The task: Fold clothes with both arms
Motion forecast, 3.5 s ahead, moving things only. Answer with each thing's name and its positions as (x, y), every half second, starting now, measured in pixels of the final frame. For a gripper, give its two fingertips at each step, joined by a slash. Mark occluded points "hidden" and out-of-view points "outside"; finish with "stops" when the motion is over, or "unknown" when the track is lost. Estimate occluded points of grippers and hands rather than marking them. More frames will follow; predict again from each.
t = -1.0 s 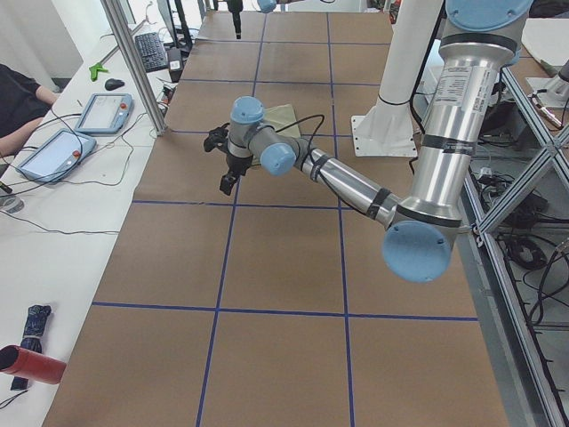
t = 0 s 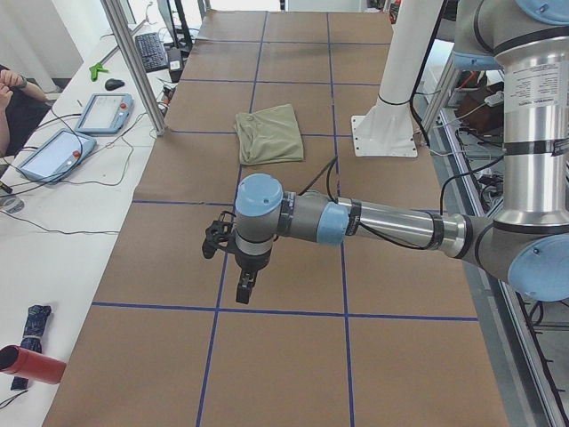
robot's left gripper: (244, 300)/(253, 270) (261, 310)/(267, 278) (261, 307)/(267, 275) stops
robot's right gripper: (282, 10)/(280, 3) (283, 11)/(282, 4) (284, 11)/(283, 4) (287, 10)/(286, 3) (291, 5)/outside stops

